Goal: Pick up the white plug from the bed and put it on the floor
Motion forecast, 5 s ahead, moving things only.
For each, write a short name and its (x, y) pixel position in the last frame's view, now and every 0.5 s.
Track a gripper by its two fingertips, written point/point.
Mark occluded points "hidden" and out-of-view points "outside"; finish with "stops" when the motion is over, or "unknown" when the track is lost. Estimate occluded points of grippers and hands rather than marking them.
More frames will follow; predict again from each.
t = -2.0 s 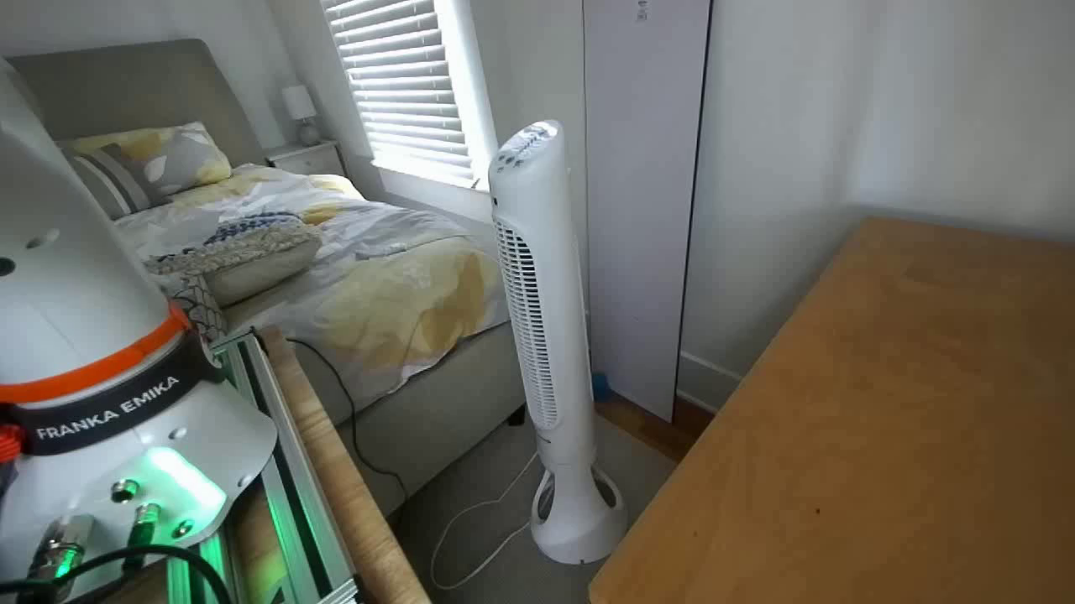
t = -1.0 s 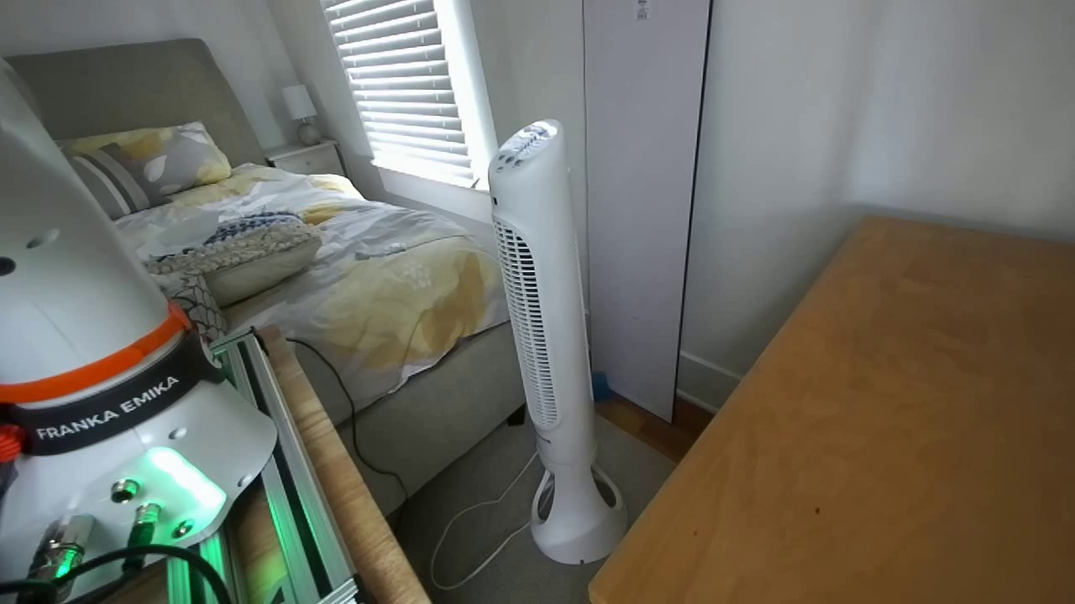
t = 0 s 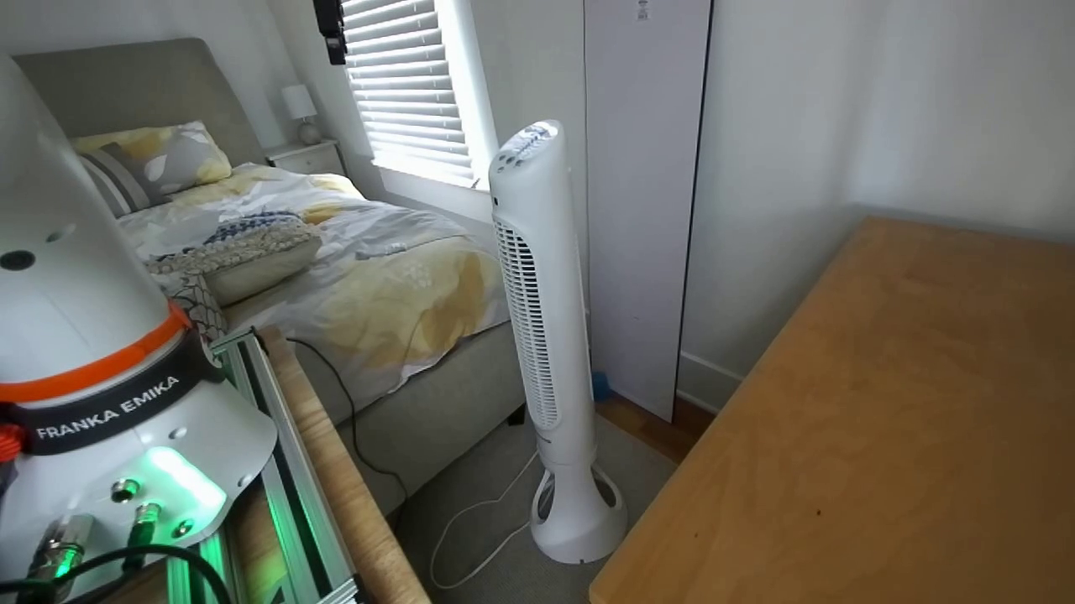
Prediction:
gripper: (341, 65)/(342, 54) (342, 64)/(343, 53) (340, 79)/(341, 69) (330, 125)/(337, 115) (337, 169)/(352, 160) (357, 210)/(372, 198) (364, 223)/(378, 210) (363, 226)/(375, 212) (352, 241)/(366, 229) (353, 251)/(367, 239) (358, 255)/(371, 245)

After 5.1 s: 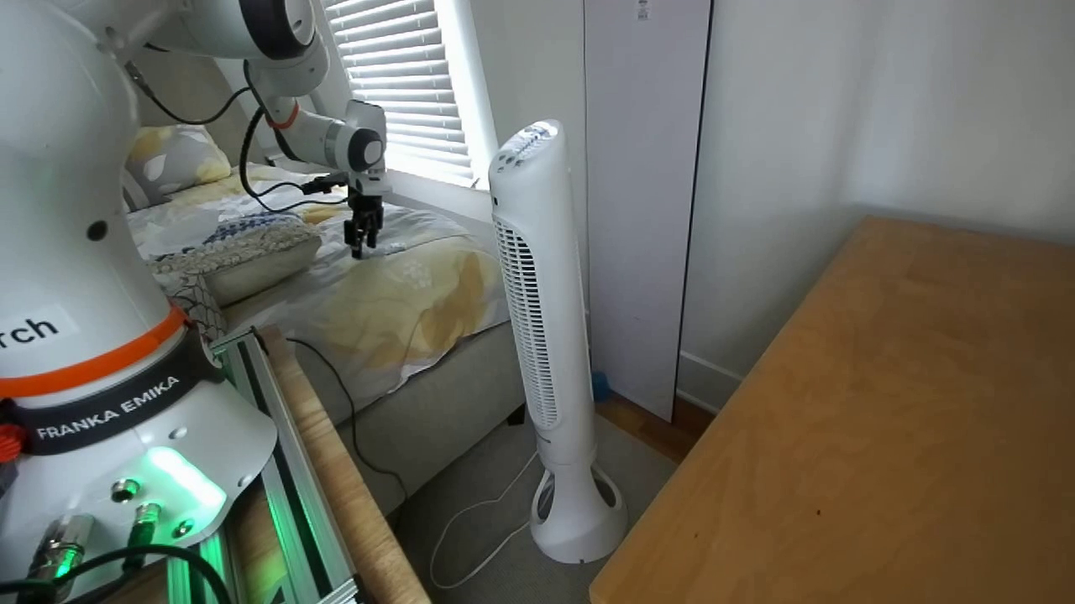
white plug with cord: (365, 255) (369, 252) (393, 233) (440, 206) (480, 193) (492, 180) hidden (605, 122) (637, 158) (671, 197) (706, 221)
gripper: (358, 257)/(371, 247) (364, 258)/(369, 254) (389, 235)/(393, 233) (440, 212)/(444, 209) (481, 199)/(486, 196) (493, 184)/(499, 181) (529, 160)/(534, 156) (599, 127)/(606, 122) (646, 153)/(655, 149) (667, 202)/(678, 198) (700, 233)/(711, 230)

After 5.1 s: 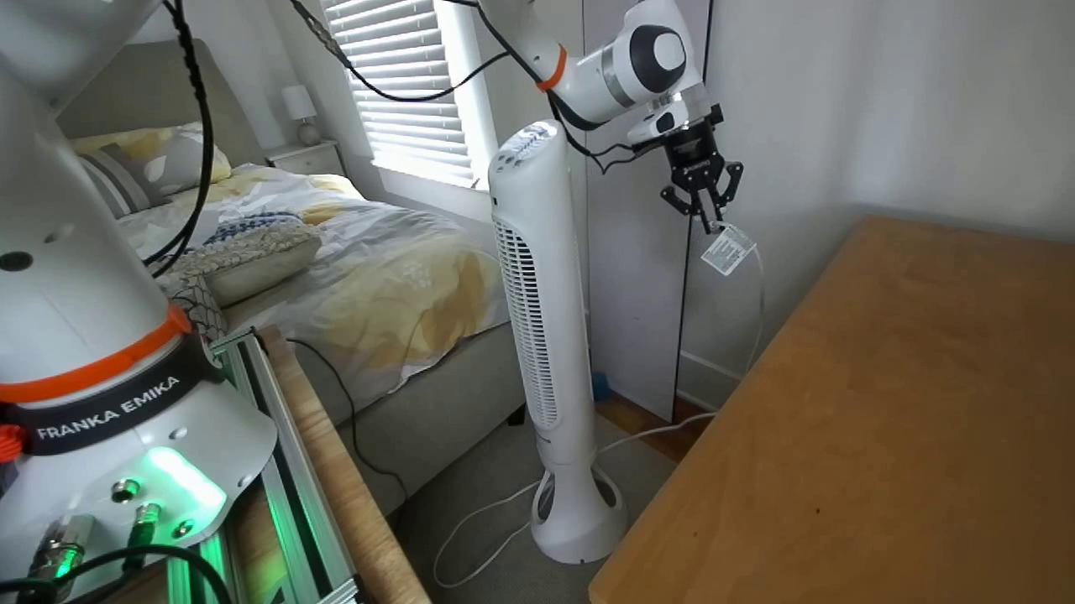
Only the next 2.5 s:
gripper: (711, 232)/(721, 228) (742, 232)/(752, 228) (747, 223)/(776, 211) (696, 204)/(739, 184) (696, 170)/(732, 148) (669, 140)/(691, 121)

